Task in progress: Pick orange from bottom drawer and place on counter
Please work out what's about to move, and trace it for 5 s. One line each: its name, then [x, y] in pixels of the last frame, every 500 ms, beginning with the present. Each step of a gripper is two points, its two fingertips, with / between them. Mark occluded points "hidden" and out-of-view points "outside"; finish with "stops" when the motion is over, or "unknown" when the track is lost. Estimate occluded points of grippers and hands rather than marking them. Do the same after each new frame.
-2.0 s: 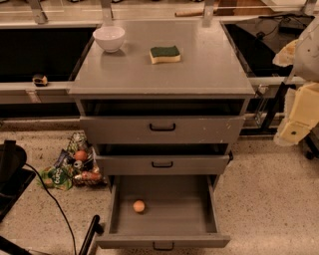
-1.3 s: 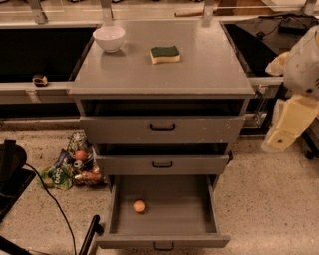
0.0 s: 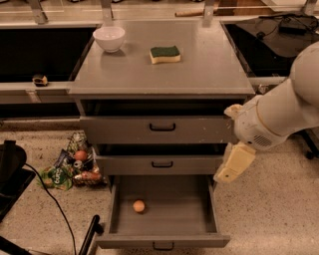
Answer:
robot gripper with yellow fingers: [225, 112]/[217, 179] [201, 141]/[193, 203] [177, 171]/[169, 227] [175, 172]/[168, 226] [171, 173]/[166, 221] [165, 177]/[162, 223] [162, 184]/[159, 227] [159, 185]/[155, 225] [156, 187]/[150, 224] [152, 188]/[146, 223] [149, 190]/[142, 223]

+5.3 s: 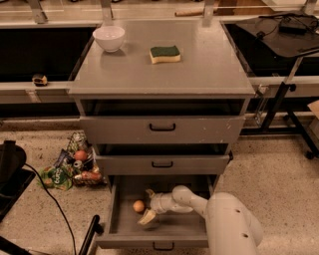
orange: [139, 206] [139, 207] [139, 208] [145, 208] [154, 210] [152, 211] [154, 209] [155, 203] [155, 196] [154, 189] [154, 178]
robot gripper with yellow fingers: [147, 191]/[139, 223] [143, 196]/[138, 219] [139, 201]/[137, 215] [143, 201]/[142, 216] [152, 202]/[151, 218] [151, 203]/[150, 220] [151, 200]/[152, 218] [151, 194]/[154, 215] [150, 187]/[154, 208] [148, 179]/[154, 202] [147, 168]/[154, 191]

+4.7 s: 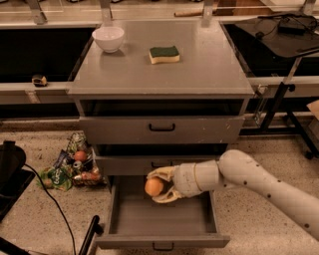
orange: [154, 187] [154, 174] [154, 161] [161, 123] [168, 97] [171, 81] [167, 74] [155, 61] [148, 57] [142, 58] [138, 61]
robot gripper with yellow fingers: [148, 177]/[154, 200] [146, 164]/[154, 187] [145, 151]/[154, 174] [153, 112]/[159, 137] [161, 85]/[165, 111] [166, 68]/[168, 95] [163, 61]/[163, 87] [152, 49]/[151, 73] [146, 46]/[143, 68] [142, 48]/[136, 67] [139, 51]/[132, 69]

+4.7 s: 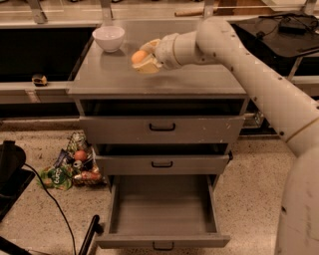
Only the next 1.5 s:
orange: [141, 59] [137, 62] [135, 64] [135, 65]
robot gripper with yellow fingers: [141, 48]/[134, 67] [138, 52]/[131, 69] [136, 55]/[129, 71] [137, 56]/[130, 72]

